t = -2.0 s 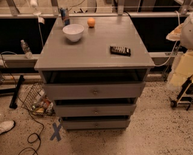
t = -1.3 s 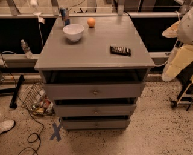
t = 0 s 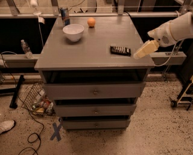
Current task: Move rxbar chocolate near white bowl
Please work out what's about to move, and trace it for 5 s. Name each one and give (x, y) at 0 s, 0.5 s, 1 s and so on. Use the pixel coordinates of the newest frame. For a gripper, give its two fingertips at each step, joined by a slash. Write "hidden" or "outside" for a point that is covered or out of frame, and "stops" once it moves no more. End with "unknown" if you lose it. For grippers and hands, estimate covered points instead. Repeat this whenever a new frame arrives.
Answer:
black chocolate rxbar: (120, 51) (120, 51) (120, 51) (120, 51) (120, 51) (120, 51) (120, 51) (120, 50) (118, 50) (116, 47) (105, 46)
robot gripper: (135, 57)/(148, 33) (133, 58)/(146, 34) (129, 58)/(141, 35) (124, 57)/(136, 36) (119, 57)/(130, 37) (115, 56)/(124, 40) (114, 52)/(117, 45) (113, 52)/(115, 45) (112, 51)/(114, 45) (110, 46)/(109, 44) (100, 45)/(98, 43)

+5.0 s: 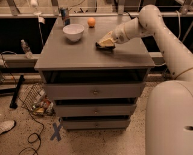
black chocolate rxbar: (105, 46) (96, 43) (92, 43) (89, 44) (87, 45) (87, 45) (86, 45) (87, 40) stops
robot gripper: (100, 45)/(98, 43) (91, 42)/(89, 41) (86, 43)/(85, 41) (84, 44)/(83, 43) (82, 46)/(81, 44) (81, 46)/(80, 44) (81, 46)/(80, 44) (84, 55)/(84, 35) (88, 52)/(90, 32) (95, 49)/(98, 29) (107, 44)/(114, 24)

